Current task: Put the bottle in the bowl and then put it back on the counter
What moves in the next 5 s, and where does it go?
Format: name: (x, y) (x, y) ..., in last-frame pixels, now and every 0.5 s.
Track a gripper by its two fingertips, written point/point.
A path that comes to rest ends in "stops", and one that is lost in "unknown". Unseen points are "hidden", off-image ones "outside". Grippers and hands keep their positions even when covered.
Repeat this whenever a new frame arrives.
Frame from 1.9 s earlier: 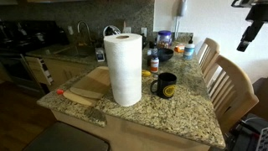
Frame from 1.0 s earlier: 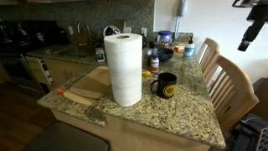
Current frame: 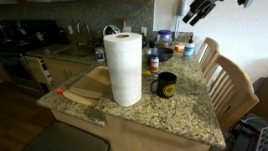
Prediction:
gripper: (190, 25)/(184, 23) (188, 41)/(179, 42) (186, 38)/(177, 39) (175, 46)/(166, 46) (174, 46)/(164, 47) (160, 59)/(149, 61) (162, 52)/(151, 55) (162, 53)/(151, 54) (157, 63)/(146, 64) (159, 60)/(148, 62) (159, 59)/(148, 61)

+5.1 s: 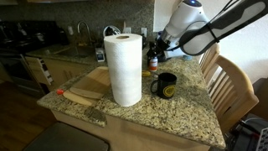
small white bottle with orange label: (153, 63) (153, 63) (153, 63) (153, 63) (153, 63) (154, 63) (158, 56) (162, 46) (168, 40) (173, 36) (168, 31)
gripper: (160, 58)/(149, 60) (160, 57)/(149, 59) (160, 54)/(149, 56) (160, 57)/(148, 59) (160, 55)/(149, 57) (157, 55)/(152, 56) (156, 55)/(151, 56) (163, 40)/(157, 41) (175, 25)/(170, 25) (178, 28)/(173, 27) (173, 24)/(168, 22)

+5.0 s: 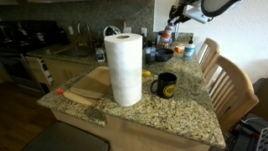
small white bottle with orange label: (168, 31) (168, 31) (169, 41) (170, 48) (168, 48) (163, 50) stops
gripper: (173, 24)/(168, 22) (172, 19)/(167, 18) (173, 36)/(168, 35) (173, 43)/(168, 43) (170, 44)/(166, 43) (171, 43)/(164, 42) (170, 39)/(160, 38) (161, 27)/(152, 24) (159, 27)/(149, 24) (157, 29)/(147, 25) (155, 32)/(146, 25)

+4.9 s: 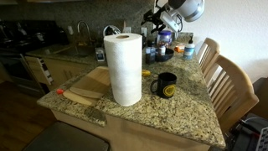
gripper: (151, 33)/(142, 25) (165, 34)/(155, 28) (167, 36)/(157, 31) (168, 37)/(158, 33) (169, 43)/(158, 40) (171, 45)/(160, 41) (168, 46)/(157, 42) (164, 45)/(153, 39) (170, 44)/(159, 41) (170, 47)/(159, 44) (172, 51)/(162, 48)

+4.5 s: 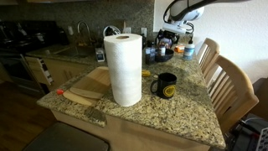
small white bottle with orange label: (162, 50) (163, 50) (164, 50) (164, 50) (165, 50) (163, 42) (164, 31) (165, 22) (165, 20) (161, 40) (158, 59)
gripper: (170, 48)/(159, 44) (172, 51)/(162, 48) (171, 50)/(161, 46) (171, 50)/(162, 47) (168, 50)/(162, 48) (167, 41)/(161, 39) (169, 25)/(163, 22) (170, 11)/(163, 8) (176, 16)/(168, 11) (169, 42)/(162, 39) (162, 58)/(155, 57)

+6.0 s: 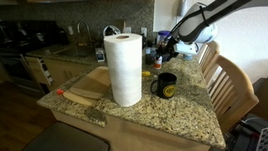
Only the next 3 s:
gripper: (167, 61)/(157, 60) (165, 62)/(156, 60) (163, 48)/(156, 44) (186, 25)/(177, 21) (220, 22)/(207, 20) stops

